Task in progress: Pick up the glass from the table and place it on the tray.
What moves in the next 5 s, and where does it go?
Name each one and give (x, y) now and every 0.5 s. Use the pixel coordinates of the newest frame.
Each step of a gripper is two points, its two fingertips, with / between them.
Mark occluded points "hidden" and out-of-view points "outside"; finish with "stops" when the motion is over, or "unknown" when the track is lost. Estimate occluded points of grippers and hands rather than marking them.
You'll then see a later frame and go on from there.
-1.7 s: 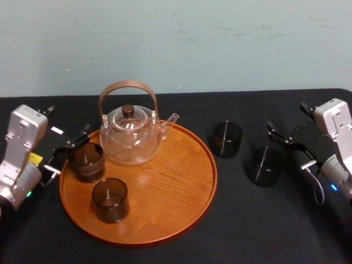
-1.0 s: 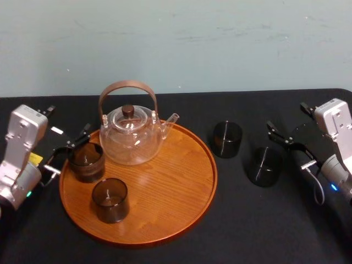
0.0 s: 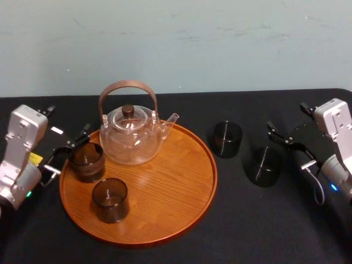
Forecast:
dark tinted glass cup: (265, 167) (265, 167) (265, 167) (265, 167) (265, 167) (266, 167) (265, 166) (263, 163) (262, 162) (262, 160) (261, 156)
robot's right gripper: (271, 121)/(302, 105) (275, 123)/(306, 107) (277, 139)/(309, 123) (277, 160)/(308, 146) (272, 166)/(302, 152) (262, 169)/(291, 154) (256, 168)/(283, 154) (249, 165)/(275, 151) (247, 163)/(272, 149) (248, 162)/(271, 150) (249, 157)/(273, 143)

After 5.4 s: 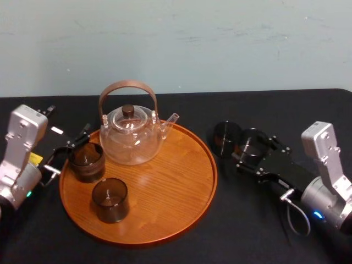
dark tinted glass cup: (251, 148) (216, 159) (189, 169) (168, 178) (158, 184) (155, 190) stops
robot's right gripper: (234, 153)/(258, 136) (199, 165)/(220, 145) (170, 176)/(189, 153) (151, 187)/(170, 163) (141, 194)/(158, 169) (140, 199)/(158, 174) (140, 203)/(157, 179) (139, 203)/(159, 176) (143, 198)/(162, 170) (154, 183)/(175, 154) (173, 168)/(197, 140)

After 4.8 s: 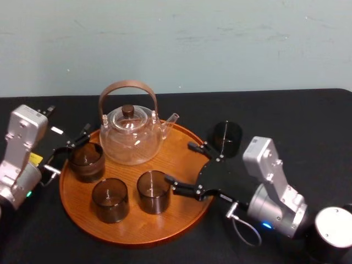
robot's right gripper: (166, 173)/(188, 144) (183, 162)/(208, 135) (204, 162)/(230, 138) (230, 163)/(257, 144) (243, 159)/(270, 143) (236, 153)/(262, 138) (228, 147)/(253, 132) (225, 144)/(249, 129) (221, 141)/(244, 126) (217, 140)/(240, 125) (214, 138)/(236, 123)

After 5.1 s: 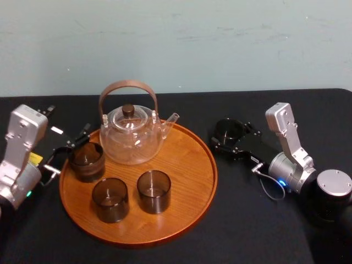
dark tinted glass cup: (228, 136) (228, 136) (229, 136) (228, 128) (215, 125) (200, 131) (193, 137) (189, 142) (189, 145) (186, 150) (186, 150)
robot's right gripper: (213, 137)/(236, 123) (215, 137)/(235, 123) (215, 137)/(236, 123) (214, 129)/(236, 114) (200, 129)/(221, 111) (185, 137)/(205, 116) (177, 143)/(197, 122) (174, 148)/(193, 126) (174, 150)/(193, 130) (172, 155)/(191, 135) (172, 155)/(191, 135)

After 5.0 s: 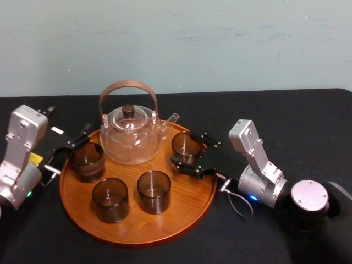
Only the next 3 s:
robot's right gripper: (172, 155)/(191, 135) (172, 156)/(192, 134) (173, 155)/(193, 133) (177, 144)/(199, 121) (182, 132)/(206, 107) (215, 123)/(242, 101) (244, 135)/(274, 116)

